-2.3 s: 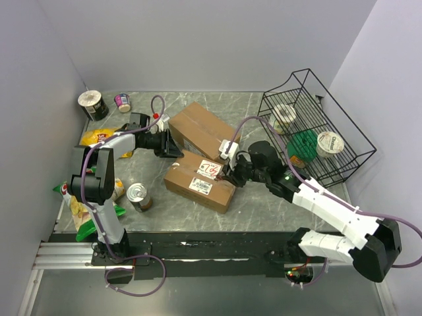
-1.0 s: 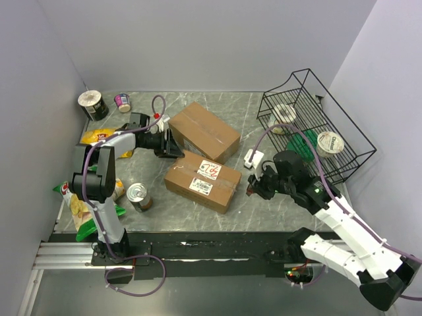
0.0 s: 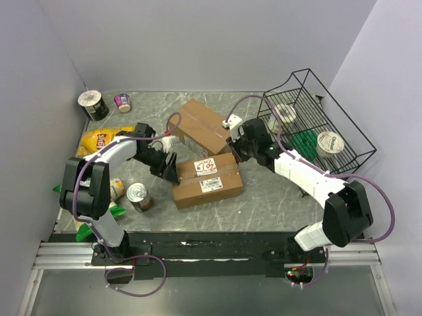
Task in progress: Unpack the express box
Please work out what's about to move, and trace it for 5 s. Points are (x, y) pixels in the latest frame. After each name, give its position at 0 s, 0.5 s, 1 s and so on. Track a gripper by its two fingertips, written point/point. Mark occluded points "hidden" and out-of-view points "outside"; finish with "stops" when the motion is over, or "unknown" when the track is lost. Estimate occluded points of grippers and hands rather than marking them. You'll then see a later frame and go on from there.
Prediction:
cardboard box with red-marked label: (207, 181) (211, 183) (210, 183) (204, 188) (197, 194) (191, 198) stops
red and black utility knife: (237, 156) (246, 150) (255, 148) (254, 153) (251, 158) (247, 162) (241, 162) (235, 161) (237, 164) (239, 166) (240, 170)
robot's left gripper: (172, 181)/(180, 183) (177, 166)/(183, 174) (198, 153)/(205, 161) (203, 162)/(209, 169) (191, 176)/(191, 183) (188, 179)/(189, 182) (184, 176)/(186, 178) (186, 177)/(189, 182) stops
robot's right gripper: (233, 153)/(236, 150) (264, 125)/(269, 124) (257, 148)/(261, 147) (258, 144)/(261, 144) (253, 154)/(255, 154) (250, 162)/(252, 164) (241, 158)/(243, 159) (240, 155)/(242, 156) (240, 160)/(242, 161) (241, 162)/(242, 164) (242, 166)/(244, 168)

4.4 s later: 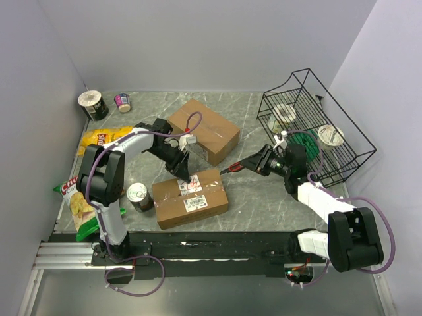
cardboard box with red-marked label: (190, 199) (190, 199) (190, 198) (189, 197) (187, 192) (190, 213) (191, 216) (191, 216) (189, 217) (187, 213) (187, 211)
red and black utility knife: (239, 166) (240, 170) (241, 174) (242, 179) (247, 177) (247, 177) (248, 179) (250, 181) (250, 178) stops
robot's left gripper: (188, 179)/(190, 182) (187, 179)/(191, 181) (187, 178)/(190, 179) (185, 175)/(189, 177) (185, 164)/(188, 166) (188, 171)/(191, 175) (198, 184)/(200, 198) (204, 193)/(205, 202) (202, 191)/(202, 191) (186, 166)/(188, 170) (204, 210)/(203, 214)
robot's right gripper: (240, 162)/(242, 163) (242, 165)/(243, 167) (244, 171)/(246, 173) (245, 175)/(247, 177) (249, 174)/(251, 174) (248, 173)/(251, 173) (248, 174)/(251, 174) (251, 176)/(253, 176) (252, 174)/(254, 174) stops

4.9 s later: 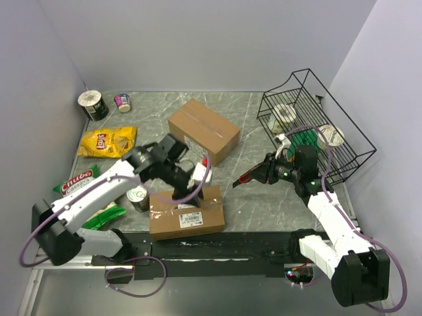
cardboard box with red-marked label: (187, 213) (189, 201) (191, 191) stops
red and black utility knife: (249, 177) (248, 171) (247, 163) (241, 152) (237, 155) (238, 158) (239, 161) (240, 164) (241, 167) (242, 175) (244, 184)
robot's left gripper: (203, 199)/(201, 206) (197, 238)/(197, 238) (212, 189)/(210, 202) (199, 159)/(207, 166) (194, 164)/(202, 169) (195, 166)/(202, 170) (196, 166)/(201, 169) (197, 165)/(200, 167) (198, 165)/(200, 166) (198, 165)/(200, 166) (191, 157)/(198, 163)
robot's right gripper: (249, 173)/(251, 172) (249, 174)/(252, 173) (249, 157)/(251, 157) (242, 146)/(244, 147) (238, 152)/(241, 153) (238, 155)/(240, 156) (238, 155)/(241, 156) (241, 160)/(243, 162) (243, 164)/(245, 166) (245, 170)/(248, 171) (248, 174)/(251, 172)

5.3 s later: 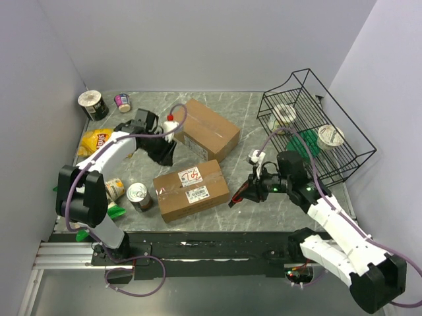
cardboard box with red-marked label: (191, 191) (201, 183) (208, 178) (208, 178) (206, 178) (197, 179) (189, 180) (191, 179) stops
red and black utility knife: (240, 195) (215, 163) (201, 136) (229, 152) (248, 165) (247, 161) (248, 156) (250, 155) (252, 150) (249, 148) (244, 150)
robot's left gripper: (167, 160)/(173, 165) (171, 184)/(174, 191) (191, 178)/(191, 188) (201, 153)/(205, 165) (195, 151)/(201, 161) (192, 157)/(198, 168) (192, 153)/(195, 164) (205, 175)/(205, 194) (220, 162)/(223, 182) (193, 152)/(204, 161) (191, 155)/(202, 161)
robot's right gripper: (239, 194)/(241, 190) (219, 165)/(221, 162) (196, 138)/(198, 135) (253, 138)/(257, 136) (247, 162)/(251, 160) (237, 151)/(241, 149) (249, 151)/(252, 151) (250, 155)/(253, 156) (253, 150)/(257, 150) (249, 143)/(252, 144) (243, 147)/(247, 148)

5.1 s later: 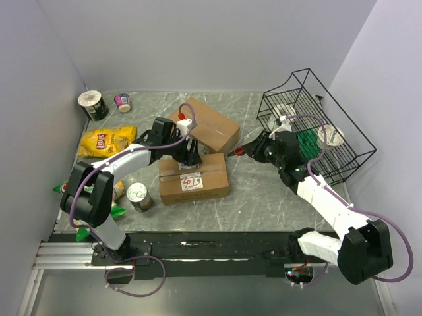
plain taped cardboard box: (204, 129) (204, 129) (204, 129) (204, 129) (204, 129) (204, 129) (204, 129) (204, 129) (203, 127) (201, 119) (200, 113)
red and black utility knife: (242, 150) (240, 152) (239, 154) (240, 153) (240, 153) (239, 154) (238, 157) (240, 157) (234, 161) (236, 152) (240, 146)
robot's left gripper: (191, 156)/(202, 162) (191, 157)/(201, 162) (190, 157)/(201, 162) (190, 157)/(200, 162) (190, 157)/(200, 163) (191, 157)/(201, 162) (196, 156)/(199, 158) (197, 155)/(198, 155) (186, 156)/(189, 158) (186, 158)/(191, 161) (210, 182)/(211, 194)
robot's right gripper: (244, 146)/(247, 148) (243, 147)/(246, 148) (241, 151)/(244, 152) (241, 150)/(244, 151) (241, 148)/(245, 149) (240, 149)/(243, 150) (239, 155)/(242, 156) (243, 156)/(246, 156) (229, 159)/(232, 159) (228, 126)/(231, 125) (238, 143)/(242, 141)

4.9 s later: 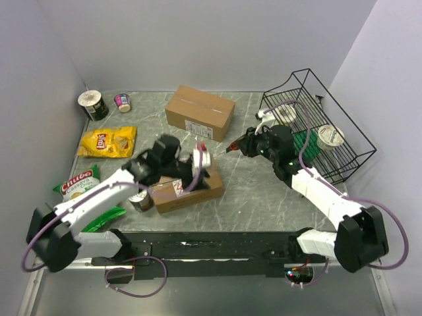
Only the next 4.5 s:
red and black utility knife: (237, 144) (247, 151) (240, 146) (233, 145) (231, 145) (230, 146) (229, 147) (229, 149) (230, 152) (231, 156)
robot's left gripper: (209, 176)/(210, 186) (209, 176)/(211, 187) (202, 144)/(212, 161) (190, 157)/(201, 163) (189, 158)/(200, 162) (189, 158)/(200, 162) (190, 158)/(200, 162) (190, 157)/(199, 160) (194, 154)/(197, 155) (196, 152)/(197, 153)
robot's right gripper: (237, 142)/(241, 141) (248, 146)/(252, 146) (244, 132)/(247, 132) (233, 140)/(236, 140) (231, 141)/(234, 141) (231, 143)/(234, 143) (230, 144)/(233, 144) (229, 145)/(232, 145) (230, 150)/(233, 150) (231, 154)/(235, 154)

